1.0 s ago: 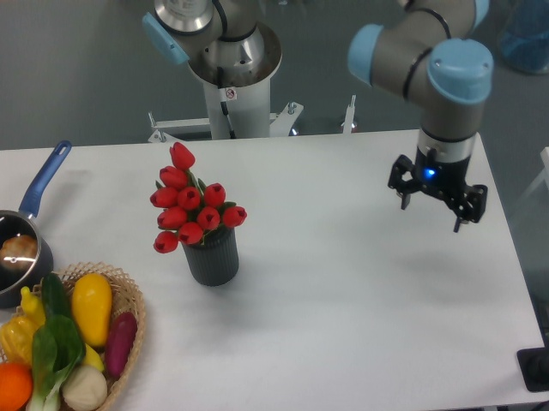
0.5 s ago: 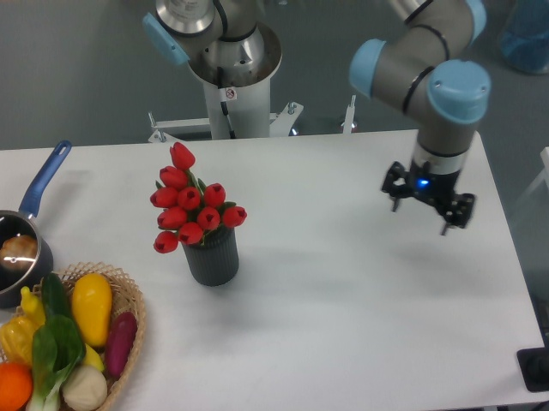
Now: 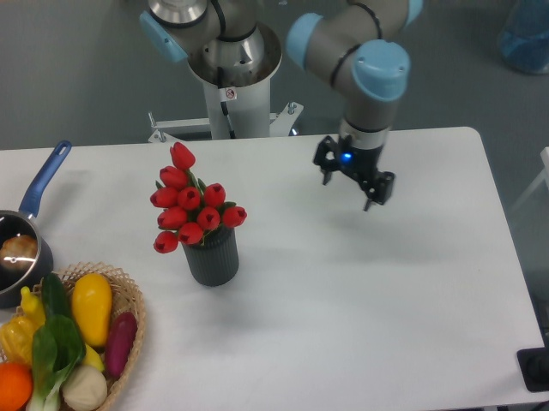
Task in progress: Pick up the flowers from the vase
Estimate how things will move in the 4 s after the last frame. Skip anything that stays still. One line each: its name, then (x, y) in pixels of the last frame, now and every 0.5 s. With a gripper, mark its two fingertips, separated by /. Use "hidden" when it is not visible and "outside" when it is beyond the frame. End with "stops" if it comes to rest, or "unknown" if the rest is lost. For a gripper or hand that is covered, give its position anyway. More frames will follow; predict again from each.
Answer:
red tulip bouquet: (196, 209) (196, 209) (196, 209) (195, 211) (193, 207) (186, 182) (178, 156) (233, 124) (313, 108)
gripper: (365, 204)/(327, 181) (322, 206)/(284, 180) (268, 221)/(227, 188) (229, 228)/(194, 190) (220, 219)/(220, 219) (222, 204)/(222, 204) (201, 161)/(201, 161) (258, 131)/(258, 131) (308, 104)/(308, 104)

